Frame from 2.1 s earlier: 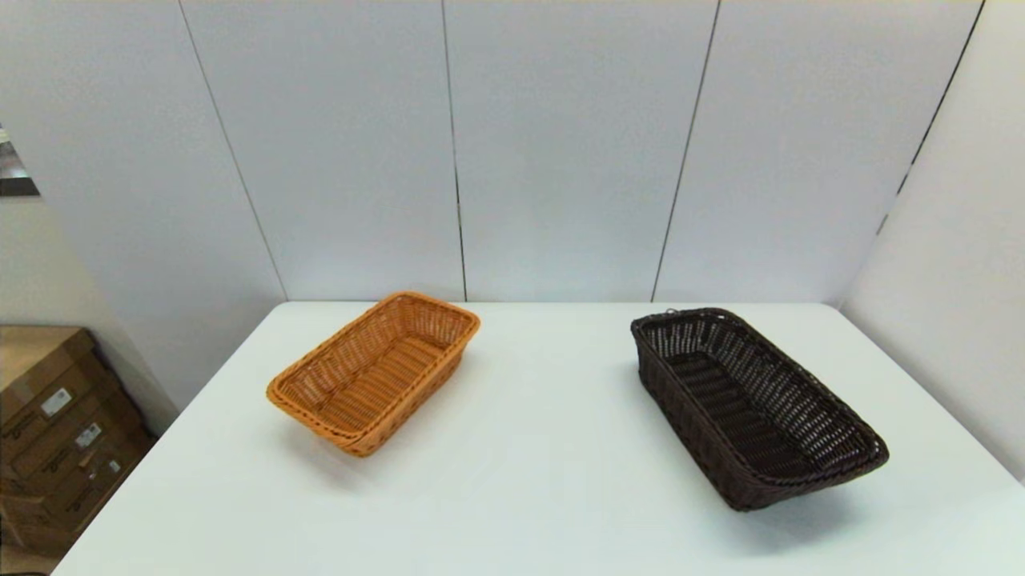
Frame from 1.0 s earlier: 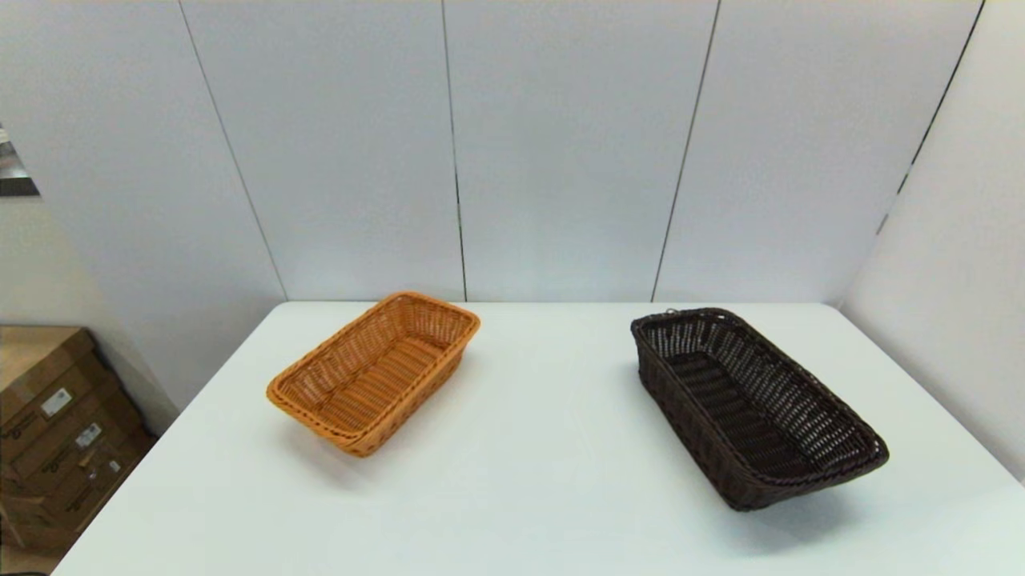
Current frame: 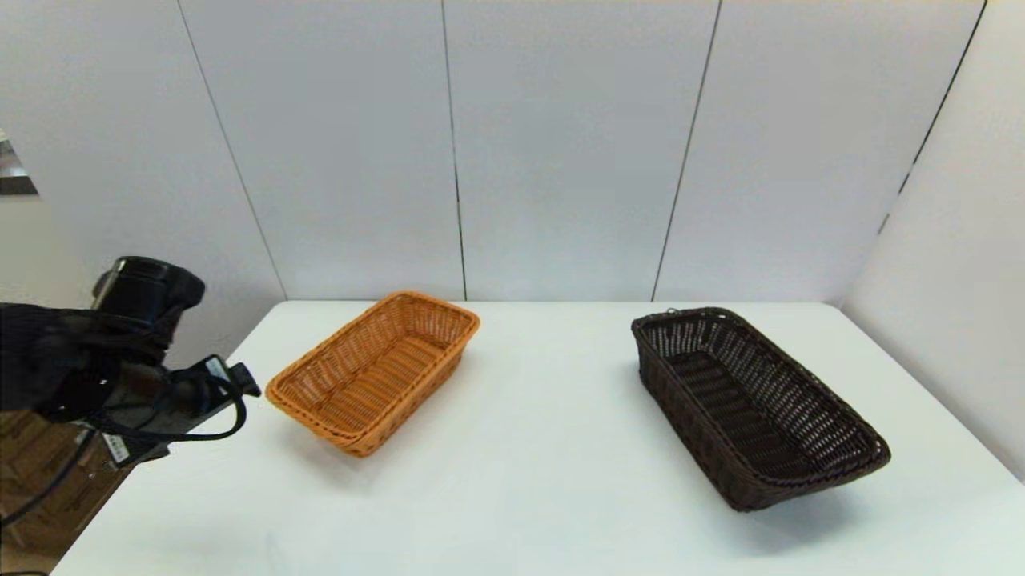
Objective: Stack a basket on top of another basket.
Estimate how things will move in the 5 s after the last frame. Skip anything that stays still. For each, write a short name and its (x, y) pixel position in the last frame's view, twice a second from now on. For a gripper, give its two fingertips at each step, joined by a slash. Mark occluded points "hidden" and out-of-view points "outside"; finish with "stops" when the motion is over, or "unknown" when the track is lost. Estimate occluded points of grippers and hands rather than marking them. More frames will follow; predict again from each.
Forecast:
orange wicker basket: (375, 373) (375, 373) (375, 373) (375, 373) (371, 380) (374, 377) (383, 345) (420, 349) (473, 405) (495, 424) (506, 426)
robot's left gripper: (174, 449)/(256, 394) (260, 426)/(325, 375) (282, 457)/(342, 401) (285, 468)/(336, 420) (307, 449)/(315, 442) (309, 442)/(317, 434) (322, 408)/(329, 400) (335, 396)/(343, 388) (374, 435)/(384, 430) (387, 460)/(397, 458) (403, 447)/(412, 444)

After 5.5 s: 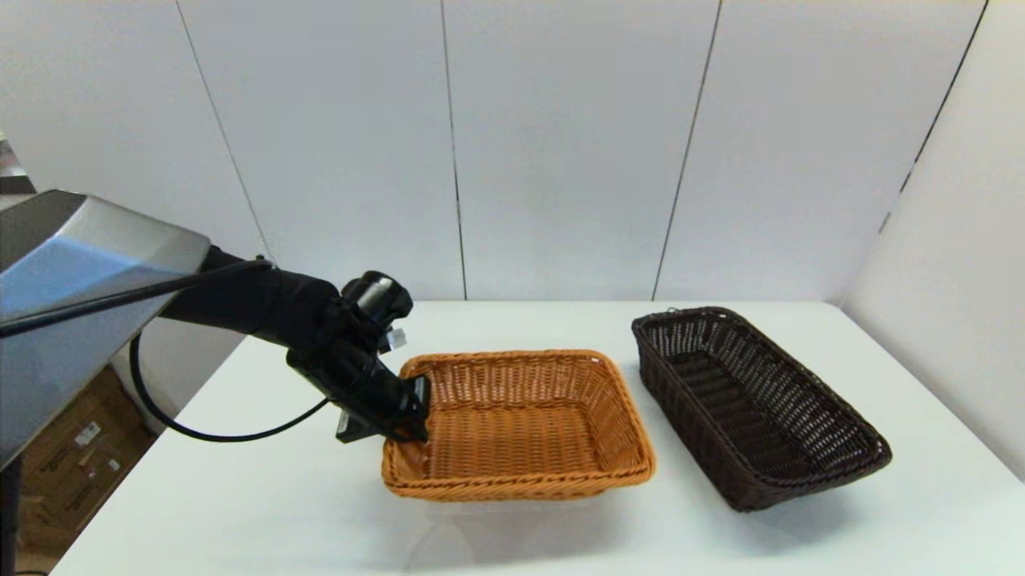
orange wicker basket: (516, 427) (528, 435) (538, 443) stops
robot's left gripper: (417, 442)/(427, 439) (433, 447)/(442, 445) (427, 452)/(457, 444) (406, 440)/(459, 425) (342, 416)/(408, 393) (242, 408)/(319, 383) (137, 446)/(228, 426) (38, 531)/(135, 530) outside outside outside

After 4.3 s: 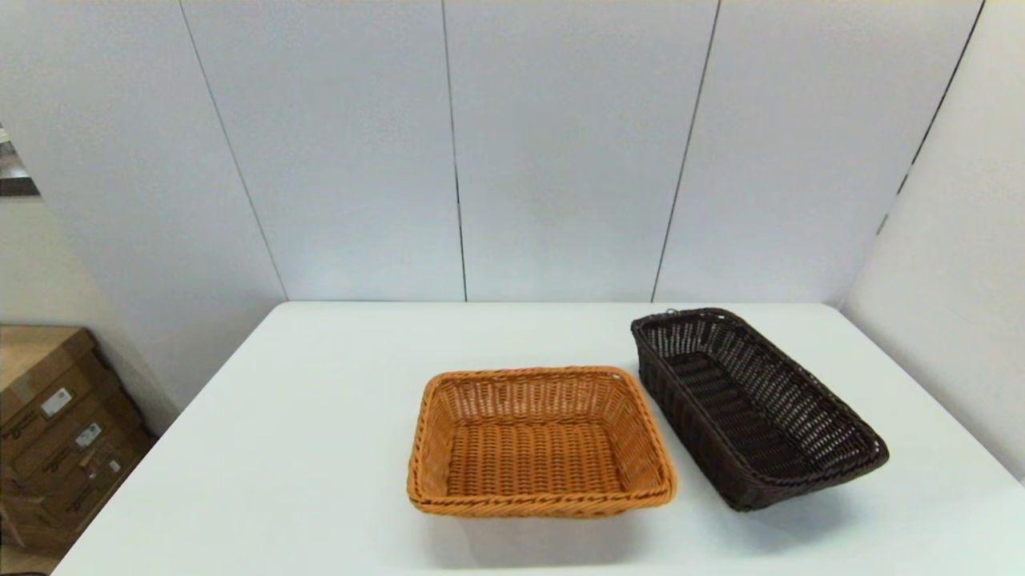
robot's right gripper: outside outside outside outside outside outside outside outside outside (852, 383)/(961, 418) (789, 403)/(892, 465)

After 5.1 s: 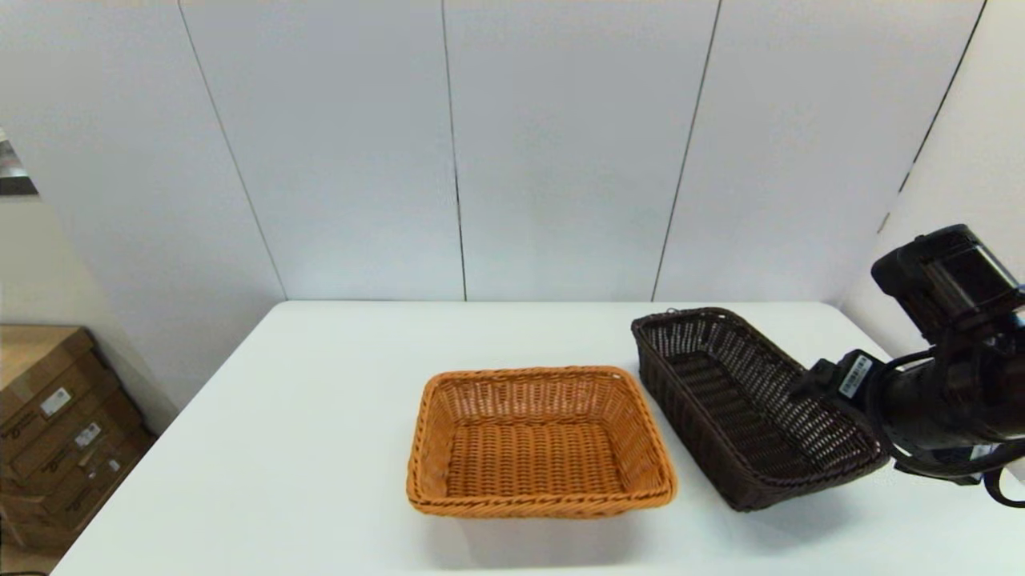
orange wicker basket: (538, 443) (538, 443) (538, 443) (538, 443) (538, 443) (538, 443) (527, 450) (507, 463) stops
dark brown wicker basket: (753, 406) (753, 406) (753, 406) (753, 406) (753, 406) (753, 406) (743, 409) (724, 413) (726, 409) (737, 388) (751, 356)
robot's right gripper: (794, 404)/(896, 468) (793, 424)/(891, 490) (776, 459)/(869, 525) (759, 470)/(842, 536) (759, 470)/(842, 536) (757, 466)/(839, 532) (772, 482)/(815, 517) (783, 492)/(795, 502) (792, 477)/(803, 487) (799, 451)/(809, 462) (822, 417)/(832, 428)

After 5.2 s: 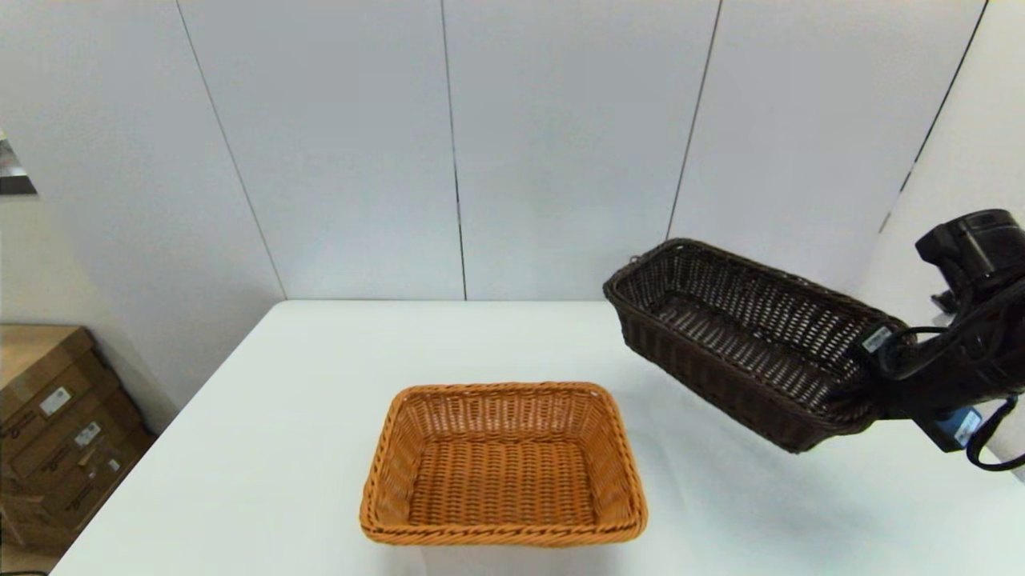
dark brown wicker basket: (756, 342) (768, 329) (740, 358) (706, 392) (625, 406) (560, 402) (512, 413) (473, 430) (479, 421) (489, 401) (498, 406)
robot's right gripper: (831, 406)/(842, 417) (861, 393)/(872, 404) (865, 398)/(877, 408) (827, 434)/(841, 442) (755, 444)/(768, 449) (684, 421)/(696, 425) (609, 427)/(620, 430) (584, 436)/(595, 438) (589, 420)/(598, 423) (595, 406)/(605, 409) (600, 409)/(610, 413)

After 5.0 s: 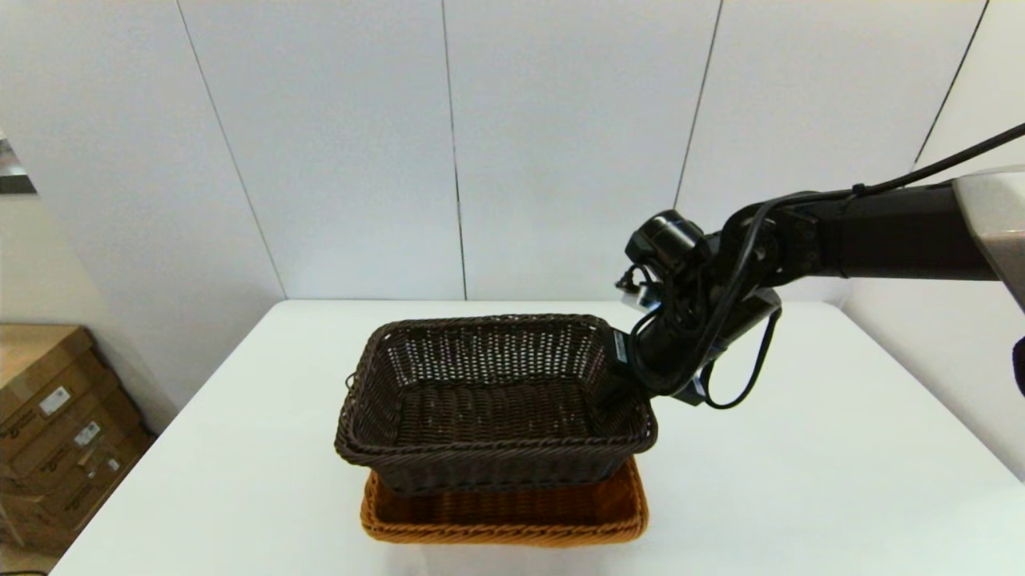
orange wicker basket: (503, 466) (503, 460) (505, 464) (506, 464) (508, 464) (508, 464) (515, 464) (525, 464) stops
dark brown wicker basket: (498, 406) (501, 411) (504, 415) (509, 428) (508, 434) (508, 434) (516, 436) (527, 436) stops
robot's right gripper: (600, 409)/(610, 413) (602, 420)/(612, 423) (607, 427)/(617, 431) (611, 438)/(621, 441) (609, 444)/(619, 448) (608, 446)/(618, 449) (591, 437)/(636, 452) (583, 428)/(644, 448) (577, 412)/(646, 435) (577, 394)/(648, 417) (585, 394)/(658, 412)

